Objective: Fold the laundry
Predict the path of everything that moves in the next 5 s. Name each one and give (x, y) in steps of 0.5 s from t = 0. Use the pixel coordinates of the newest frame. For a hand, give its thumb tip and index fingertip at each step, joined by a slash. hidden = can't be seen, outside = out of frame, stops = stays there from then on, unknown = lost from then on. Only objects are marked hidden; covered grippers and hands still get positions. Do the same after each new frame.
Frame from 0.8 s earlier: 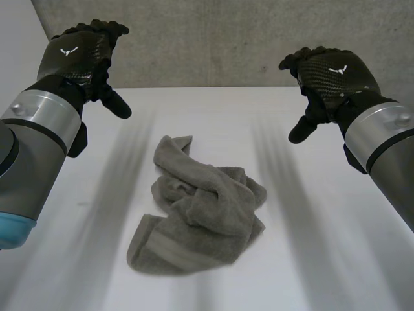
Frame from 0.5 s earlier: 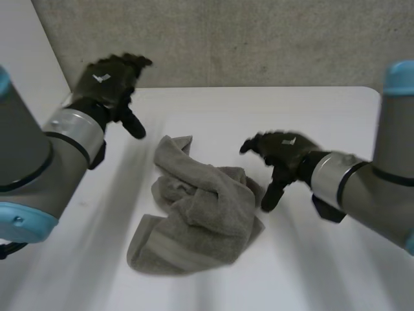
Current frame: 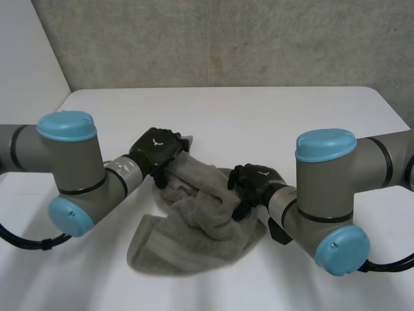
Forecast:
gray towel: (197, 212) (206, 133) (215, 162) (223, 186) (223, 187) (223, 187) (223, 187) (222, 180) (221, 168) (222, 165) (227, 173)
left hand: (162, 185)/(187, 148) (166, 70)/(173, 49) (161, 146)/(177, 109) (157, 207)/(181, 163) (160, 212)/(180, 189) (160, 219)/(179, 199) (162, 214)/(177, 200) (158, 205)/(170, 193) (150, 193)/(160, 180) (145, 177)/(154, 163) (145, 157)/(155, 143)
right hand: (237, 216)/(230, 187) (246, 73)/(236, 53) (262, 149)/(253, 132) (274, 211)/(266, 197) (273, 214)/(265, 201) (273, 213)/(265, 200) (273, 211)/(265, 198) (274, 205)/(266, 192) (275, 198)/(266, 183) (286, 198)/(275, 178) (314, 212)/(296, 177)

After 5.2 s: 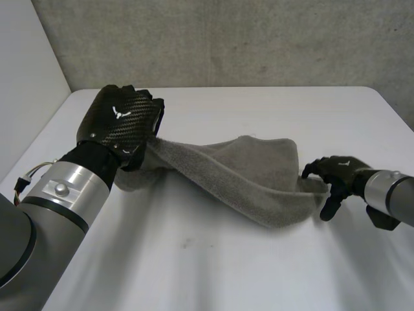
gray towel: (230, 176) (211, 130) (209, 106) (218, 106) (222, 153) (222, 166) (221, 170) (220, 175) (220, 177) (222, 178) (240, 180)
left hand: (146, 149)/(155, 135) (108, 85)/(121, 70) (104, 41)/(115, 30) (121, 63)/(129, 51) (126, 172)/(134, 160) (132, 174)/(140, 162) (138, 148)/(146, 136) (138, 130)/(147, 110) (118, 138)/(129, 85) (110, 156)/(118, 91) (110, 162)/(118, 99)
right hand: (325, 217)/(304, 176) (368, 121)/(357, 94) (371, 60)/(361, 43) (347, 63)/(339, 51) (321, 173)/(313, 160) (311, 176)/(304, 163) (306, 153)/(298, 140) (307, 141)/(298, 123) (336, 174)/(320, 135) (355, 195)/(340, 160) (368, 179)/(360, 165)

